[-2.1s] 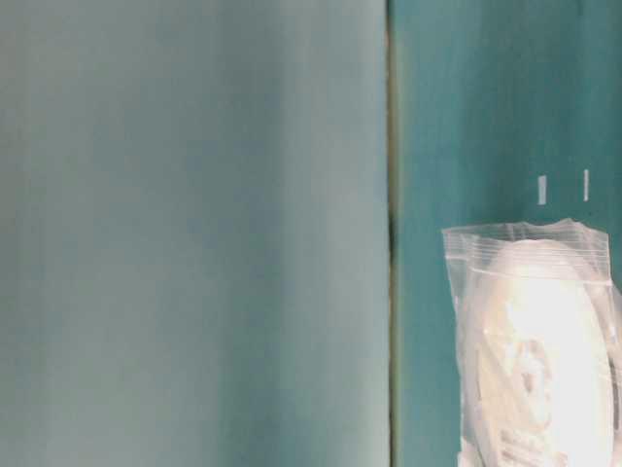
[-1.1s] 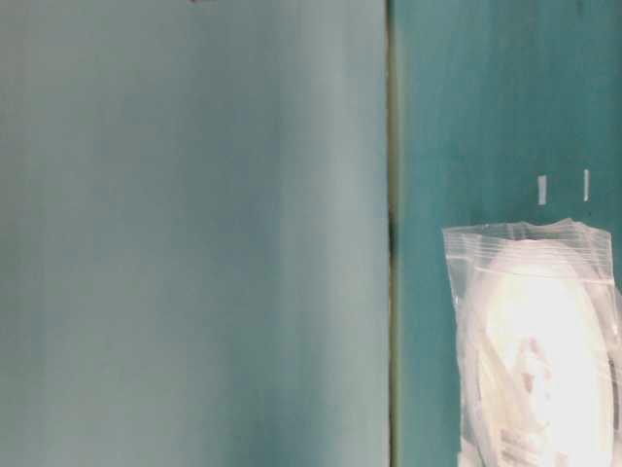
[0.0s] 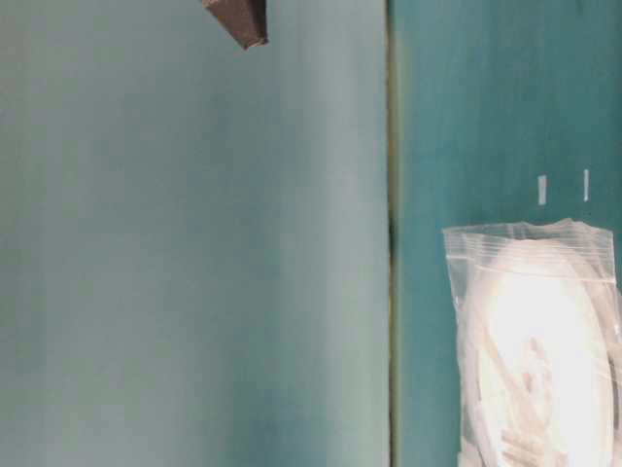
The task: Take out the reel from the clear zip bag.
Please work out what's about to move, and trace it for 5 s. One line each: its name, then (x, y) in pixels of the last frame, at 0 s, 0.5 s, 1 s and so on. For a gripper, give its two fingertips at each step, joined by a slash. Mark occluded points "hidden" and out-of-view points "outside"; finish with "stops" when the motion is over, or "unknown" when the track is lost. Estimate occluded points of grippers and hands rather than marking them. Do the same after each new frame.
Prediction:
white component reel: (537, 377) (537, 377) (537, 377) (537, 377) (537, 377) (537, 377) (537, 377) (537, 377) (538, 379) (541, 384) (542, 390)
black robot gripper: outside outside outside (442, 148)/(456, 125) (481, 192)/(503, 144) (502, 221)/(522, 171) (501, 244)/(526, 198) (493, 258)/(527, 220) (485, 273)/(527, 237) (483, 282)/(525, 245) (489, 283)/(524, 252)

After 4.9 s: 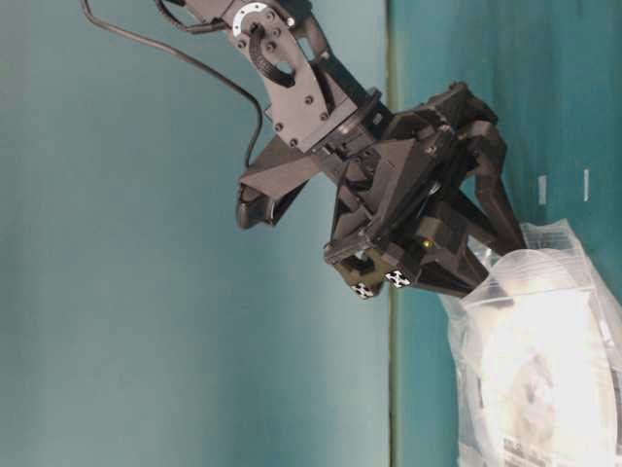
white component reel: (542, 390) (542, 389) (542, 383) (546, 354) (548, 313) (545, 273) (546, 237) (545, 199) (545, 162) (545, 125) (545, 90)
black robot gripper: (484, 287)/(524, 252) (508, 267)/(524, 253) (502, 261)/(518, 247) (520, 234)/(526, 218) (526, 195)/(527, 177) (528, 158)/(528, 139) (526, 125)/(525, 103) (528, 87)/(527, 65) outside outside outside

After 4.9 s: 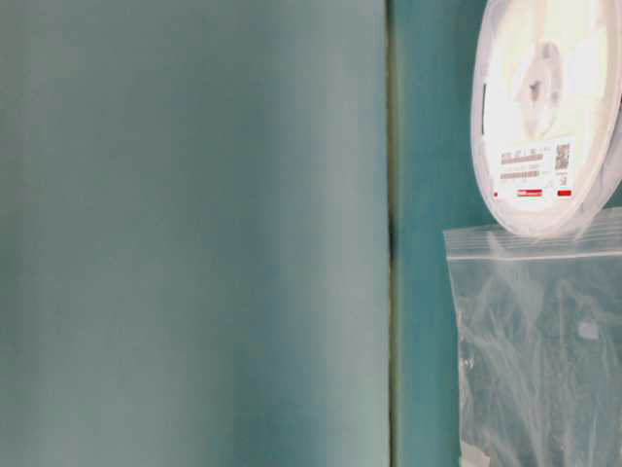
white component reel: (545, 91) (546, 75) (547, 59) (547, 52) stops

